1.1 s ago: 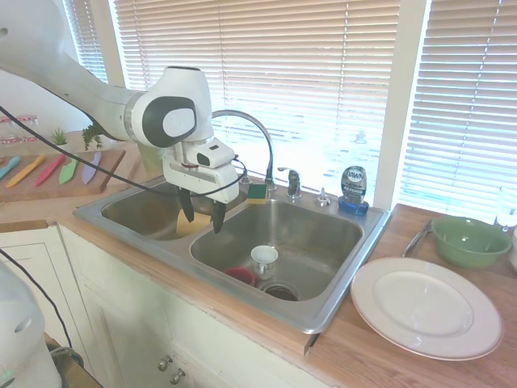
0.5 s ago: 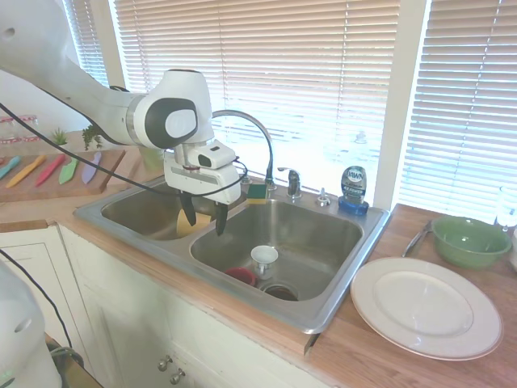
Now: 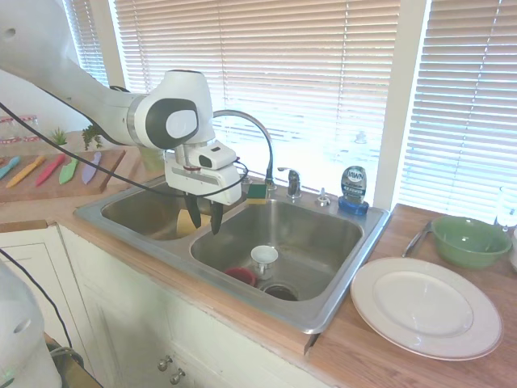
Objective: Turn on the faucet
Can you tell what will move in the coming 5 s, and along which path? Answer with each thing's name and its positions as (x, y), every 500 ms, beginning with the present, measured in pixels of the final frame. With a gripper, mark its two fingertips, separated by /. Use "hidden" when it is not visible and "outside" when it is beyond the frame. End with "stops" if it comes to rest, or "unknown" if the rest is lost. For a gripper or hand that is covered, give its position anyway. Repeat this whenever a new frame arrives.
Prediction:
chrome faucet handle: (292, 174) (292, 174) (292, 174) (292, 174) (292, 174) (292, 172) (295, 168) stops
gripper: (218, 234)/(198, 226) (214, 230)/(206, 227) (239, 209)/(239, 208) (261, 189)/(261, 189) (274, 178)/(274, 178) (279, 172)/(279, 172) (290, 156)/(290, 156) (283, 173)/(283, 173) (270, 188)/(270, 188) (257, 200)/(257, 200) (225, 225)/(225, 225)

